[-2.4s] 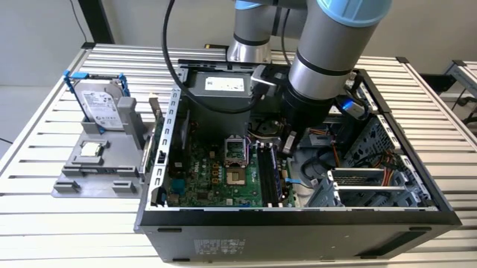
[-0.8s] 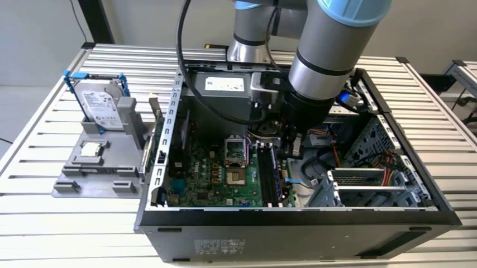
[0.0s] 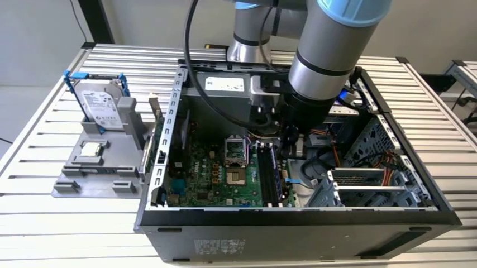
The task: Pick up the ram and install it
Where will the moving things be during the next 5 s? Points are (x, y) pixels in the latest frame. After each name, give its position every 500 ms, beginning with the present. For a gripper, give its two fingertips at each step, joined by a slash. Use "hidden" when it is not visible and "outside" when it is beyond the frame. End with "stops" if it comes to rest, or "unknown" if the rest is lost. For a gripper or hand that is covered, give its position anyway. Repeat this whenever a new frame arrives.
gripper: (282, 157)/(282, 157) (282, 157)/(282, 157) (282, 157)/(282, 157) (281, 160)/(281, 160) (279, 162)/(279, 162) (278, 163)/(278, 163) (277, 166)/(277, 166) (277, 168)/(277, 168) (278, 162)/(278, 162) (281, 155)/(281, 155) (283, 148)/(283, 148)

